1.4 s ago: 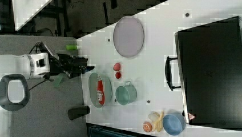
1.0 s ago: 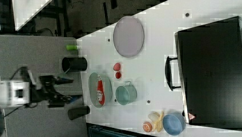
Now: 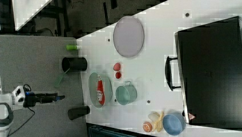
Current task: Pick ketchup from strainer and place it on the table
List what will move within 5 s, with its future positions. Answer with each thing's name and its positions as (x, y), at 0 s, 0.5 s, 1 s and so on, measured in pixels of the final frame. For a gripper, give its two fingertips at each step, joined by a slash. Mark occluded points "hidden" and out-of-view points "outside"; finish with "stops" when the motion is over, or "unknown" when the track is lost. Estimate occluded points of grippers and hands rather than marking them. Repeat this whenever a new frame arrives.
red ketchup bottle: (101, 92) (101, 92) (101, 92) (101, 92) (99, 92) (92, 91) (85, 91) (73, 90) (93, 80) (113, 69) (130, 63)
black robot gripper: (58, 95)/(65, 97) (75, 98)/(81, 98) (89, 99)/(94, 98) (96, 98)/(100, 98) (98, 97)/(102, 97) (92, 97)/(95, 97) (85, 97)/(88, 97) (73, 96)/(76, 97) (92, 87)/(94, 88) (110, 77)/(113, 79) (126, 71)/(128, 74)

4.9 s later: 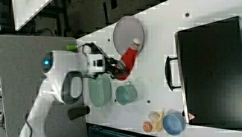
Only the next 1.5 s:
red ketchup bottle: (128, 61) (135, 69) (140, 74) (145, 77)
black robot gripper: (125, 70)/(127, 72) (132, 76)/(134, 78) (136, 80)/(139, 81) (137, 83)/(141, 81)

